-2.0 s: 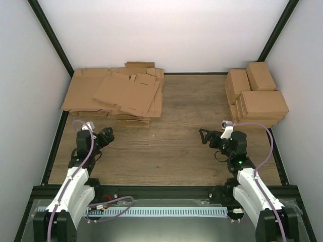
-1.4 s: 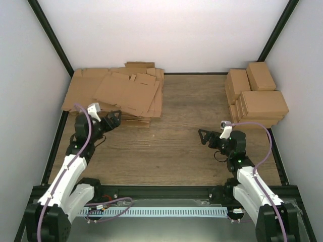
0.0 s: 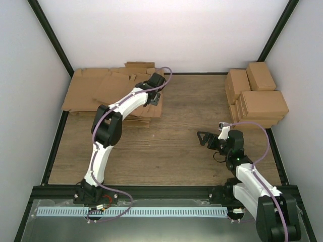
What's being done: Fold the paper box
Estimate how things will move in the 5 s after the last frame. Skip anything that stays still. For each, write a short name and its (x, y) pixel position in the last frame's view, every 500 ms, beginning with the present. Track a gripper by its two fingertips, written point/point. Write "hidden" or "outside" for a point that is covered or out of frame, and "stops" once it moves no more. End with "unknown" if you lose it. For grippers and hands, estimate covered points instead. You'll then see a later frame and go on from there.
brown cardboard box blank: (127, 94) (125, 92) (123, 90) (121, 88) (120, 85) (142, 104) (161, 134) (161, 146) (160, 147) (160, 146) (160, 134)
robot's left gripper: (140, 94)/(151, 98) (139, 101)/(149, 105) (139, 102)/(143, 105) (138, 100)/(138, 101) (136, 93)/(136, 93) (156, 118)/(157, 118) (182, 144)/(186, 146) (161, 126)/(179, 127) (116, 132)/(130, 124) (118, 134)/(129, 124) (118, 135)/(130, 127)
robot's right gripper: (198, 133)/(210, 135) (198, 133)/(210, 135) (197, 133)/(210, 136) (198, 133)/(210, 135) (198, 132)/(211, 135) (198, 132)/(211, 135) (200, 127)/(213, 131) (197, 136)/(207, 141) (198, 146)/(204, 152) (196, 148)/(200, 152) (195, 125)/(195, 125)

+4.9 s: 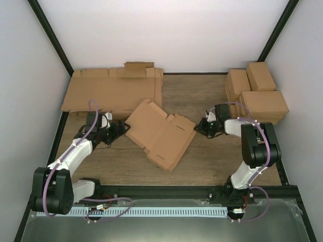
brown cardboard box blank: (159, 135) (161, 132) (160, 137) (162, 145) (164, 151) (164, 151) (165, 151) (166, 147) (164, 140) (163, 144) (163, 146)
robot's left gripper: (118, 135)/(130, 126) (118, 134)/(130, 127) (121, 125)/(130, 121) (129, 135)/(134, 133) (129, 137)/(130, 136) (120, 141)/(132, 136) (124, 140)/(134, 136) (138, 139)/(138, 139) (133, 134)/(133, 134) (131, 140)/(132, 140) (130, 143)/(131, 143)
robot's right gripper: (195, 129)/(195, 129) (197, 119)/(197, 119) (196, 127)/(197, 128) (192, 132)/(199, 135) (190, 138)/(201, 144) (192, 142)/(203, 150) (191, 148)/(200, 156) (190, 148)/(198, 156) (192, 146)/(198, 150) (192, 146)/(200, 152) (193, 148)/(200, 153)

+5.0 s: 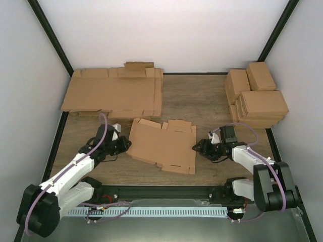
brown cardboard box blank: (163, 146) (164, 145) (166, 144) (168, 137) (171, 121) (167, 123) (164, 127) (166, 135) (163, 141) (161, 143) (160, 145)
robot's left gripper: (130, 143)/(131, 143) (131, 144)/(131, 144) (133, 146)/(134, 146) (139, 146)/(140, 145) (144, 135)/(144, 135) (147, 146)/(147, 146) (158, 159)/(159, 159) (167, 167)/(182, 168) (130, 127)/(144, 123) (127, 112)/(145, 110) (138, 117)/(153, 117)
robot's right gripper: (193, 148)/(200, 153) (192, 149)/(197, 152) (193, 151)/(195, 152) (194, 141)/(194, 141) (198, 126)/(198, 126) (194, 119)/(194, 119) (180, 120)/(180, 120) (180, 116)/(180, 115) (174, 120)/(174, 120) (171, 126)/(171, 124) (170, 124)/(172, 118)

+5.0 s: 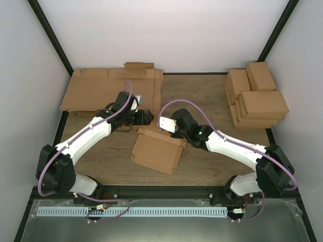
brown cardboard box blank: (159, 145) (157, 148) (163, 150) (166, 158) (166, 159) (170, 163) (174, 163) (176, 161) (177, 162) (179, 164) (179, 164)
robot's left gripper: (139, 118)/(153, 117) (134, 122)/(149, 122) (132, 109)/(148, 119) (147, 119)/(154, 134) (149, 124)/(153, 137) (151, 134)/(151, 134) (153, 137)/(153, 137) (151, 138)/(151, 138) (151, 140)/(151, 141) (154, 142)/(154, 142) (154, 142)/(154, 142)
robot's right gripper: (170, 124)/(172, 118) (170, 123)/(171, 121) (170, 126)/(170, 126) (170, 130)/(170, 130) (170, 132)/(170, 132) (170, 133)/(170, 132) (170, 131)/(173, 118) (177, 116)/(192, 110) (180, 129)/(187, 133) (177, 131)/(182, 138) (175, 129)/(179, 137)

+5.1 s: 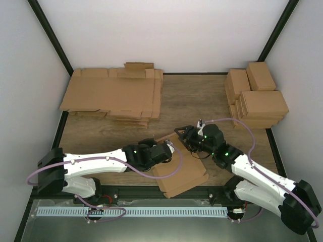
brown cardboard box blank: (179, 164) (179, 164) (178, 158) (175, 157) (171, 157) (168, 156) stops
robot's left gripper: (154, 142)/(154, 142) (154, 142)/(154, 143) (151, 127)/(165, 146) (143, 125)/(159, 132) (150, 137)/(160, 142) (152, 139)/(158, 142) (155, 140)/(159, 142) stops
robot's right gripper: (176, 129)/(179, 137) (174, 133)/(175, 135) (172, 135)/(172, 136) (163, 135)/(163, 136) (163, 138)/(164, 138) (163, 138)/(163, 138) (164, 139)/(165, 140) (164, 139)/(167, 141) (165, 139)/(170, 141) (165, 135)/(174, 137) (173, 126)/(182, 126)

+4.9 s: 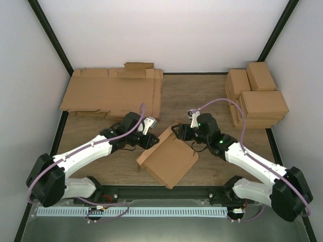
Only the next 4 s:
robot's right gripper: (172, 128)/(181, 127) (185, 118)/(185, 118) (182, 123)/(182, 123) (179, 122)/(179, 122) (178, 129)/(179, 129) (180, 128)/(181, 128) (178, 125)/(178, 125) (175, 127)/(175, 127) (175, 128)/(176, 128)

